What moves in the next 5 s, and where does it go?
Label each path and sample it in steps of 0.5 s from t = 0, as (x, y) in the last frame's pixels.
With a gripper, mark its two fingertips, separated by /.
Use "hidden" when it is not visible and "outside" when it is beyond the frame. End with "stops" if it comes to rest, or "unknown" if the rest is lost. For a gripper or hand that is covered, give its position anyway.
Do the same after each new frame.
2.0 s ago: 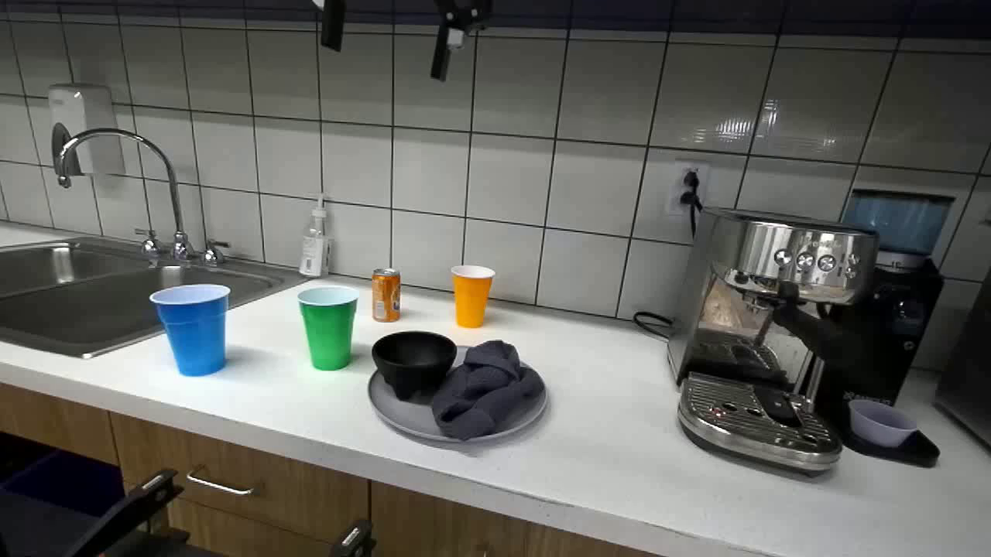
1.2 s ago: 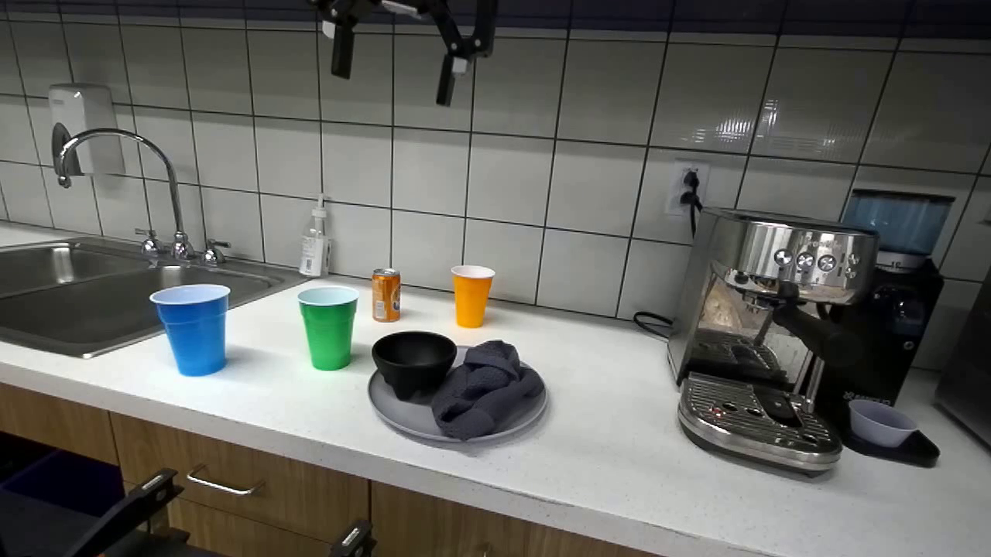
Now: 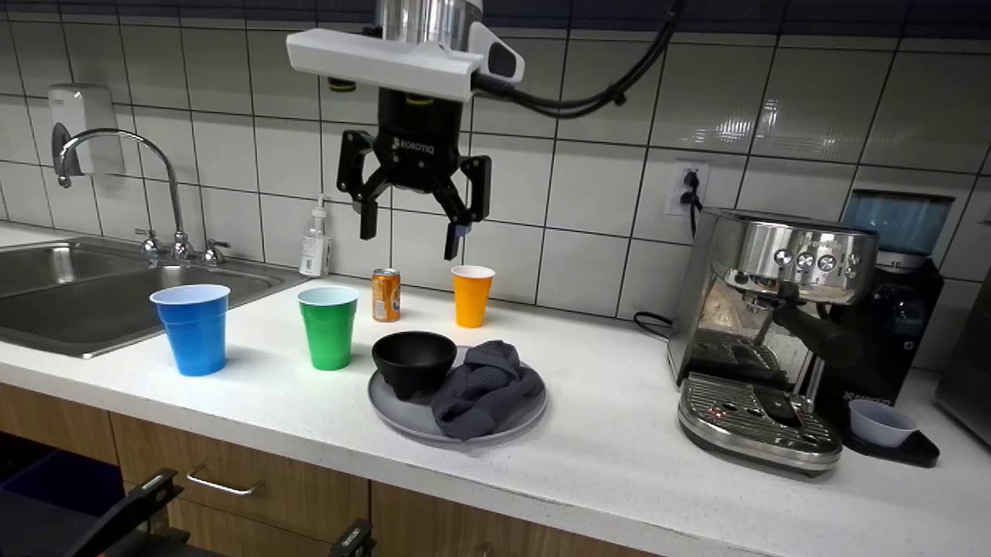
black bowl: (413, 364) (413, 364) (413, 364) (413, 364) (413, 364) (413, 364) (412, 364) (404, 359) (406, 349) (413, 335) (420, 322)
gripper: (449, 257)/(372, 240) (448, 296)/(377, 281) (452, 327)/(387, 311) (453, 344)/(393, 329) (457, 355)/(401, 341) (460, 364)/(407, 351) (458, 366)/(409, 354) (443, 368)/(424, 364) (445, 360)/(441, 359) (452, 351)/(447, 349) (454, 331)/(450, 329)

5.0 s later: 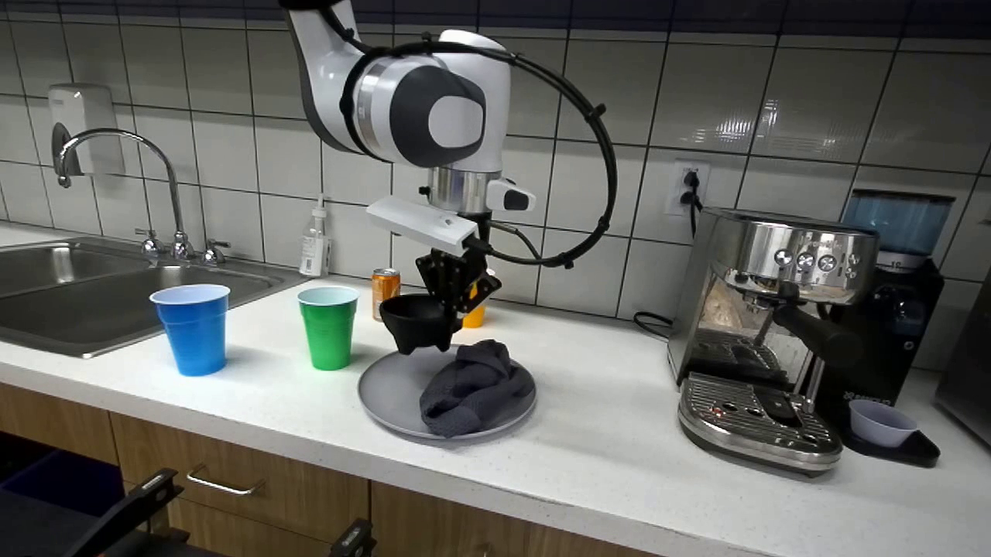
black bowl: (420, 322) (437, 324) (473, 341) (516, 354) (559, 369) (587, 384) (592, 404) stops
gripper: (454, 331)/(450, 329) (473, 335)/(468, 333) (508, 354)/(504, 351) (555, 372)/(550, 369) (599, 389)/(594, 386) (625, 403)/(620, 399) (630, 422)/(621, 417) (656, 416)/(613, 391) (648, 377)/(589, 343) (558, 363)/(503, 331) (493, 363)/(441, 335)

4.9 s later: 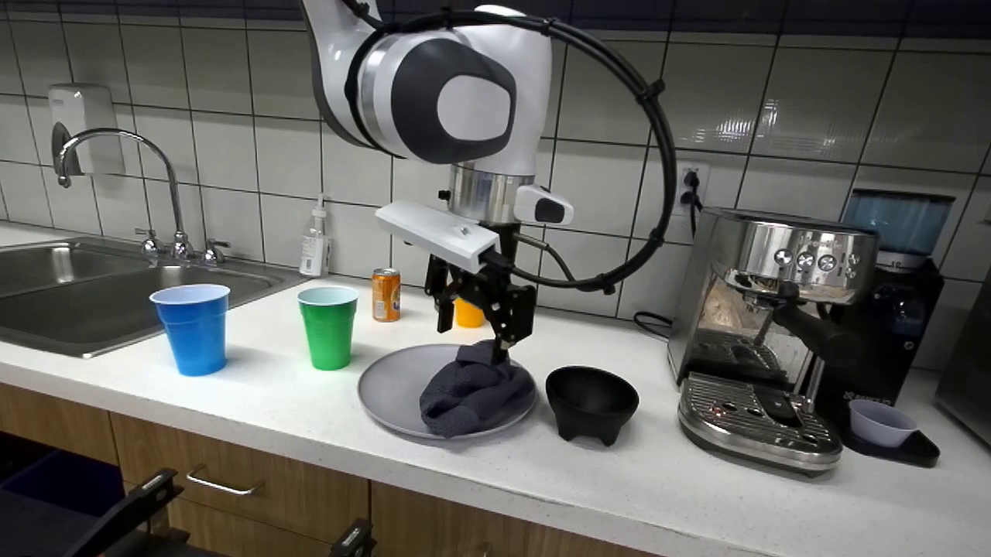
dark grey cloth: (475, 390) (475, 390) (475, 390) (475, 392) (476, 395) (477, 395) (482, 385) (490, 368) (509, 341) (528, 323) (544, 320)
gripper: (499, 362)/(446, 334) (484, 371)/(432, 345) (498, 378)/(450, 355) (495, 386)/(450, 364) (491, 395)/(456, 378) (478, 390)/(469, 385) (480, 371)/(475, 369) (496, 340)/(490, 337) (527, 298)/(522, 296) (541, 286)/(536, 284) (563, 291)/(558, 289)

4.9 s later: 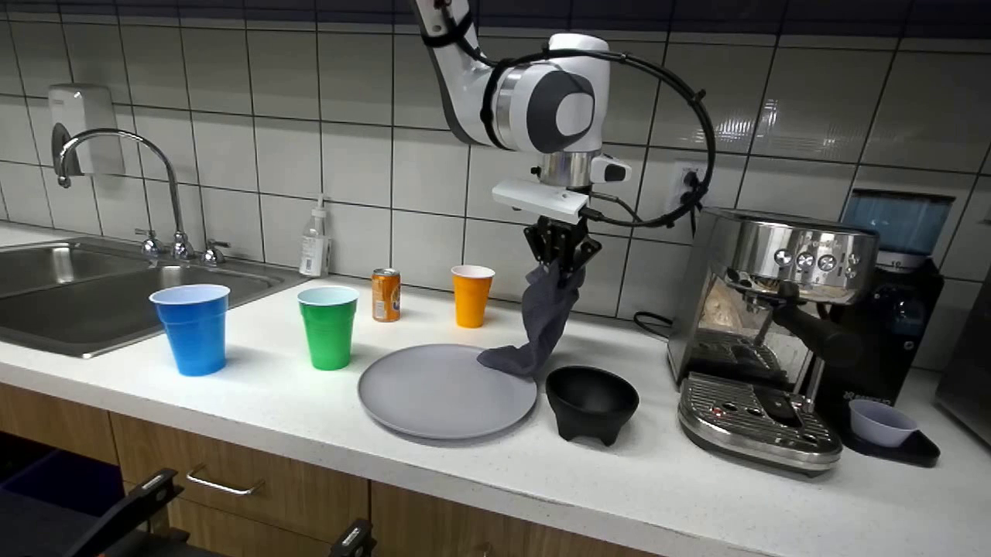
dark grey cloth: (540, 320) (568, 319) (582, 323) (584, 328) (580, 335) (580, 341) stops
gripper: (559, 290)/(554, 288) (588, 295)/(582, 293) (602, 299)/(596, 297) (599, 311)/(593, 309) (592, 321)/(586, 319) (603, 318)/(571, 309) (602, 301)/(554, 290) (587, 299)/(536, 288) (586, 301)/(535, 289) (570, 293)/(521, 284) (548, 281)/(502, 274)

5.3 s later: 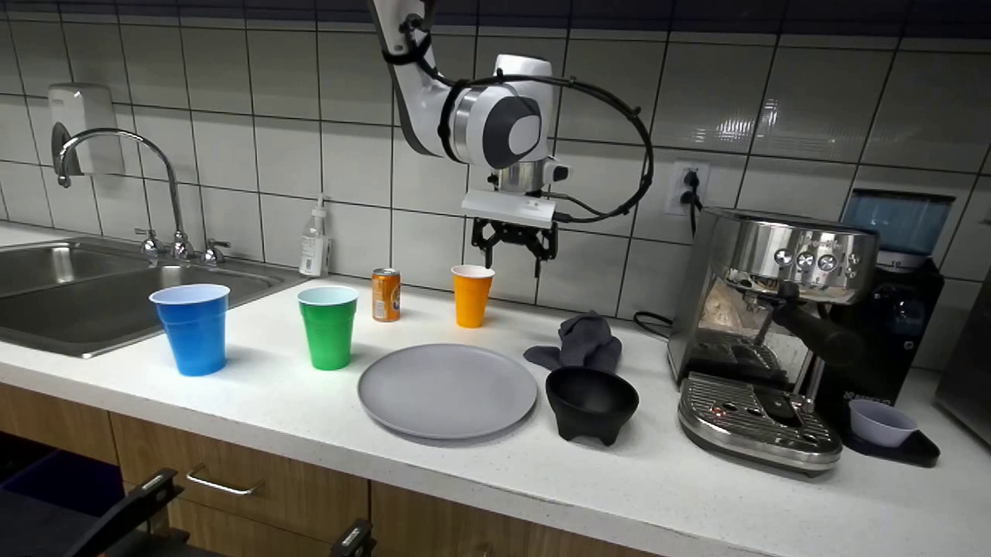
gripper: (536, 276)/(490, 270) (523, 273)/(479, 267) (518, 276)/(476, 269) (515, 281)/(476, 274) (514, 285)/(475, 278) (508, 286)/(479, 281) (496, 287)/(490, 286) (494, 284)/(492, 284) (493, 283)/(491, 283) (494, 280)/(492, 280) (504, 278)/(502, 277)

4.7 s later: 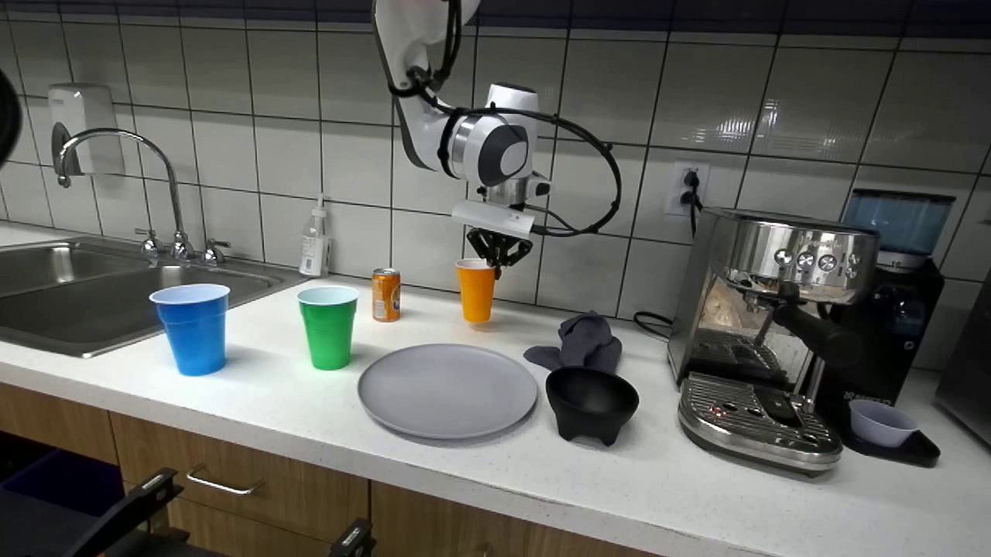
orange plastic cup: (477, 289) (482, 287) (480, 291) (476, 305) (477, 321) (478, 333) (481, 339) stops
gripper: (497, 279)/(494, 279) (506, 277)/(504, 276) (505, 279)/(502, 279) (500, 292)/(498, 292) (503, 307)/(500, 306) (507, 319)/(504, 318) (508, 323)/(501, 322) (526, 320)/(488, 312) (543, 293)/(489, 281) (525, 278)/(469, 267) (460, 274)/(403, 264)

